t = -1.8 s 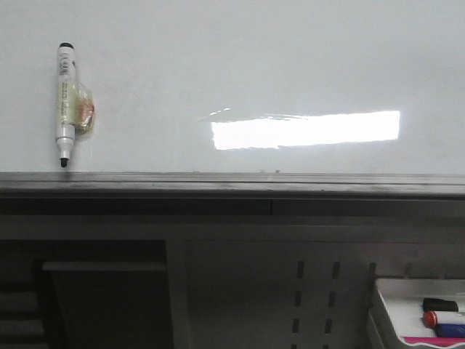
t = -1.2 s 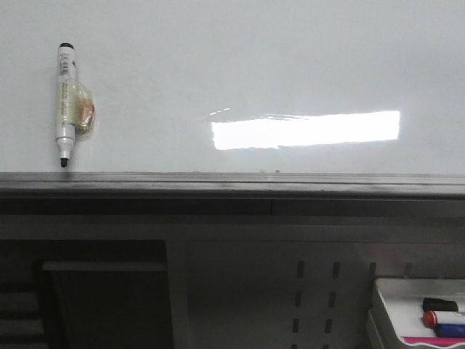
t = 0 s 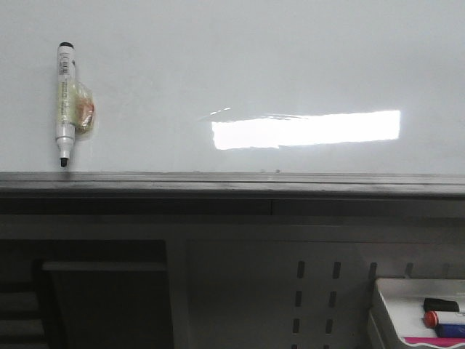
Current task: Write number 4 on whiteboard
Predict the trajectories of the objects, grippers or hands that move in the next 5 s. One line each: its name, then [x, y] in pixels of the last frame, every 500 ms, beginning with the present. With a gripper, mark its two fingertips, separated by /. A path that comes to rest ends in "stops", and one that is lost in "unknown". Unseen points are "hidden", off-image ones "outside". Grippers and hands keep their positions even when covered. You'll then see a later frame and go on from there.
white marker with taped magnet: [68, 105] [68, 105] [68, 105] [68, 105] [68, 104] [95, 76] [130, 99] [147, 130] [150, 130] [176, 100] [190, 9]
robot's left gripper: outside outside outside [13, 107]/[60, 105] [70, 142]/[113, 137] [102, 124]/[110, 125] [110, 159]/[113, 173] [129, 181]/[131, 197] [133, 178]/[135, 194] [92, 120]/[115, 170] outside
robot's right gripper: outside outside outside outside outside outside [377, 25]/[401, 31] [220, 62]/[259, 64] [219, 94]/[232, 93] [235, 80]/[247, 80] outside

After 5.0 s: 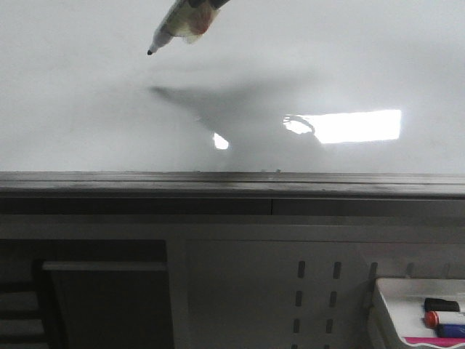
white marker with taped magnet: [190, 9] [183, 62] [256, 67] [226, 79] [196, 91] [104, 105] [105, 102] [77, 71] [74, 70] [89, 90] [89, 90]
robot's left gripper: outside outside outside outside outside/[6, 79] [96, 121]/[124, 158] [119, 143]/[124, 153] [81, 109]/[89, 111] [102, 119]/[111, 116] [105, 135]/[114, 132] [82, 135]/[117, 123]
robot's right gripper: outside [239, 46]/[248, 47] [305, 46]/[314, 46] [273, 15]/[282, 16] [255, 74]/[264, 74] [177, 56]/[188, 56] [179, 54]/[190, 55] [181, 6]/[229, 10] outside outside outside

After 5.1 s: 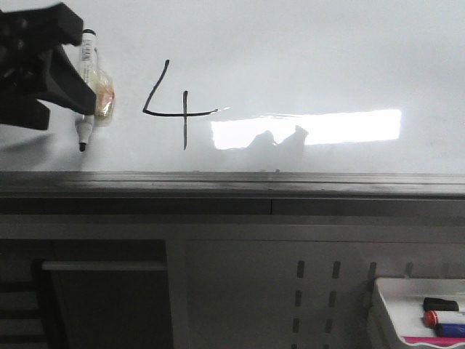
robot's left gripper: [70, 118]/[105, 107] outside outside outside outside outside outside stops

